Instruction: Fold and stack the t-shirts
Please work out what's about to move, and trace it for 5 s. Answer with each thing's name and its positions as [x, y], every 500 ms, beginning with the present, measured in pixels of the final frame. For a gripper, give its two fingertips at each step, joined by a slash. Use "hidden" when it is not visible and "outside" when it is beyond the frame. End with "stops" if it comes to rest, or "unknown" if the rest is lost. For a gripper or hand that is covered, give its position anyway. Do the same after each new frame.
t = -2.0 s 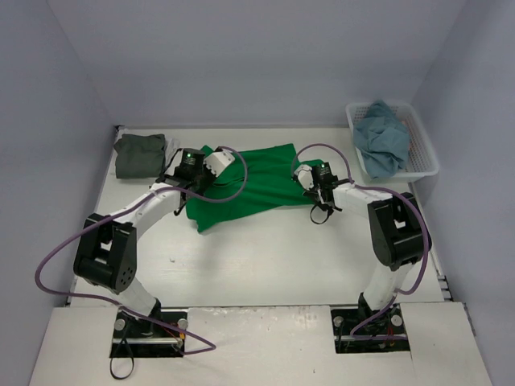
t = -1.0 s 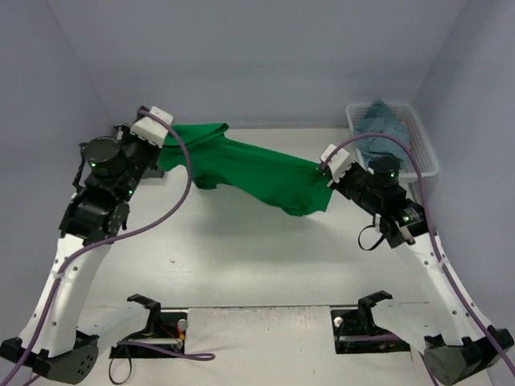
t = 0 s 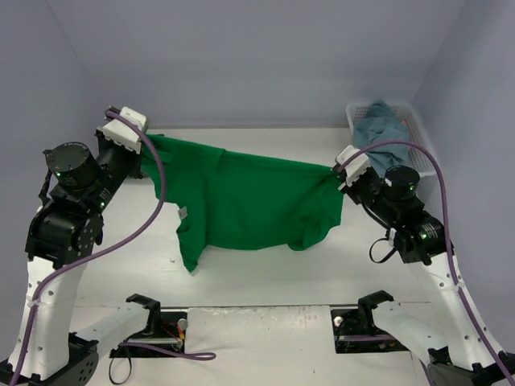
green t-shirt: [240, 199] [232, 197] [233, 220] [232, 217] stops
robot's left gripper: [142, 138]/[142, 138] [145, 131]/[145, 131] [183, 171]/[183, 171] [186, 173]/[186, 173] [185, 173]/[185, 173] [180, 170]/[180, 170] [176, 173]/[176, 173] [173, 172]/[173, 172] [172, 174]/[172, 174] [171, 174]/[171, 174] [172, 179]/[172, 179]
robot's right gripper: [342, 170]/[342, 170] [329, 178]/[329, 178] [296, 233]/[296, 233] [292, 217]/[296, 212] [284, 213]/[286, 210] [280, 227]/[280, 227] [274, 219]/[274, 219] [280, 209]/[283, 207] [285, 223]/[288, 221] [282, 229]/[286, 227] [279, 233]/[285, 229]

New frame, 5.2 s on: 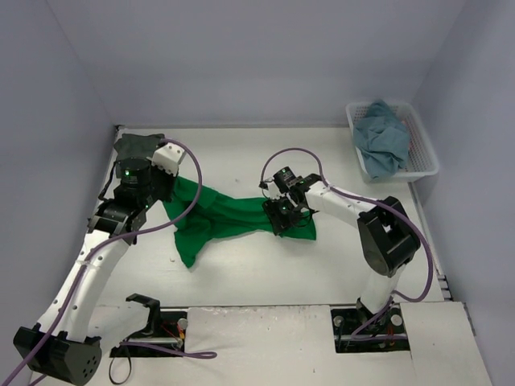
green t-shirt: [230, 217] [230, 218] [230, 217] [231, 215] [231, 215] [237, 211] [250, 205] [252, 214] [249, 218] stops
robot's right gripper: [276, 234]/[283, 230] [268, 237]/[276, 232] [273, 237]/[279, 233] [283, 227]/[289, 223] [280, 228]/[286, 224] [283, 224]/[283, 224] [322, 176]/[322, 176] [325, 197]/[334, 193] [301, 217]/[313, 209] [298, 185]/[310, 176] [296, 196]/[304, 189]

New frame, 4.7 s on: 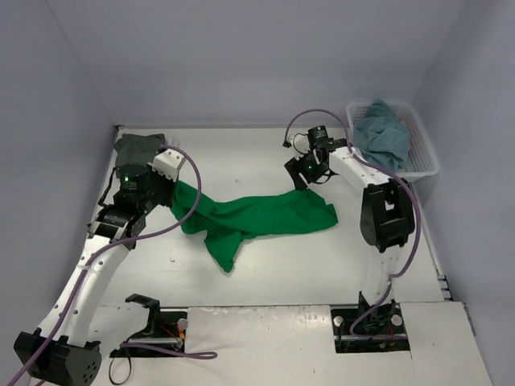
green t-shirt: [249, 218] [249, 218] [249, 218] [251, 213] [250, 204] [238, 194] [232, 211] [228, 231] [233, 237] [237, 243] [242, 248]
robot's left gripper: [174, 184]/[174, 184] [173, 184]/[173, 184] [173, 183]/[173, 183] [175, 183]/[175, 183] [180, 166]/[180, 166] [140, 145]/[140, 145] [81, 156]/[81, 156] [70, 156]/[70, 156] [59, 170]/[59, 170] [76, 191]/[76, 191] [126, 156]/[126, 156]
robot's right gripper: [297, 189]/[308, 180] [294, 196]/[303, 189] [297, 195]/[297, 195] [314, 174]/[314, 174] [323, 170]/[323, 170] [359, 162]/[359, 162] [389, 159]/[389, 159] [395, 157]/[395, 157] [412, 164]/[412, 164] [419, 175]/[419, 175] [379, 175]/[379, 175]

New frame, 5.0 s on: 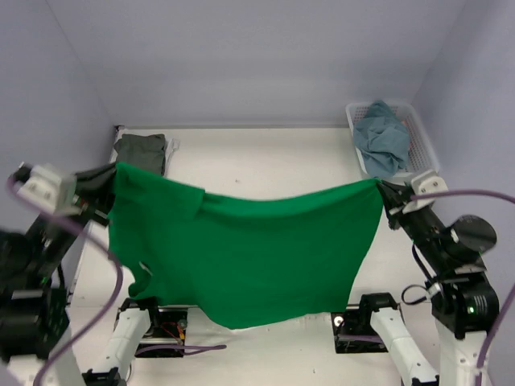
green t-shirt: [241, 249] [249, 222] [254, 203] [254, 206] [247, 215] [244, 237] [244, 269] [252, 242] [260, 215] stops
robot's left gripper: [123, 160]/[123, 160] [151, 130]/[151, 130] [190, 133]/[190, 133] [192, 136]/[192, 136] [150, 145]/[150, 145] [108, 198]/[108, 198] [89, 226]/[89, 226] [128, 129]/[128, 129] [175, 139]/[175, 139] [198, 148]/[198, 148] [202, 143]/[202, 143]
robot's right gripper: [380, 176]/[380, 176] [351, 143]/[351, 143] [338, 145]/[338, 145] [339, 147]/[339, 147] [381, 154]/[381, 154] [399, 168]/[399, 168] [430, 175]/[430, 175] [381, 161]/[381, 161] [358, 158]/[358, 158] [345, 165]/[345, 165] [340, 162]/[340, 162]

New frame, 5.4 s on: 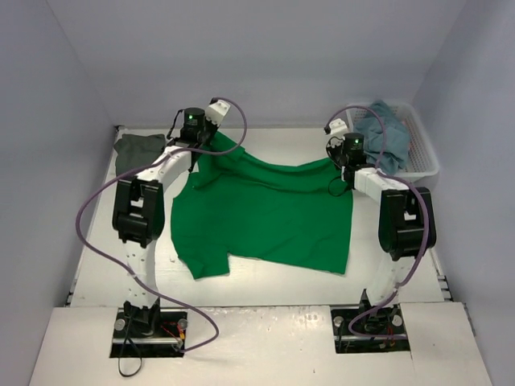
robot's left gripper: [207, 130]/[207, 130] [210, 119]/[210, 119] [215, 124]/[228, 133] [211, 128]/[226, 138] [189, 118]/[209, 131] [172, 165]/[192, 179] [178, 197]/[195, 212] [181, 193]/[199, 207] [182, 196]/[199, 210] [182, 200]/[199, 214] [185, 204]/[202, 217]
robot's right gripper: [340, 157]/[340, 157] [344, 147]/[344, 147] [342, 153]/[342, 153] [342, 157]/[342, 157] [339, 153]/[342, 152] [326, 182]/[330, 179] [322, 191]/[330, 186] [328, 181]/[338, 176] [329, 183]/[333, 181] [330, 180]/[330, 180] [338, 167]/[338, 167]

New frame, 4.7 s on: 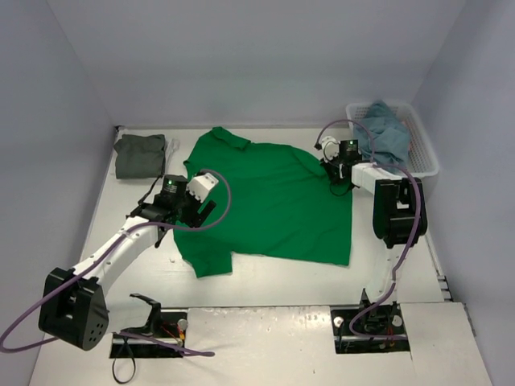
robot's left gripper: [183, 203]/[200, 216] [186, 205]/[203, 219] [188, 207]/[204, 220] [190, 209]/[207, 222] [189, 208]/[205, 222] [187, 209]/[204, 223] [187, 222]/[201, 240] [200, 231]/[208, 251] [208, 231]/[215, 252] stops
robot's right gripper: [331, 178]/[331, 178] [339, 164]/[339, 164] [342, 154]/[342, 154] [330, 153]/[349, 146] [330, 163]/[350, 156] [334, 151]/[354, 145] [321, 191]/[337, 176] [339, 249]/[351, 229] [343, 253]/[352, 234] [344, 258]/[351, 241] [344, 250]/[347, 241]

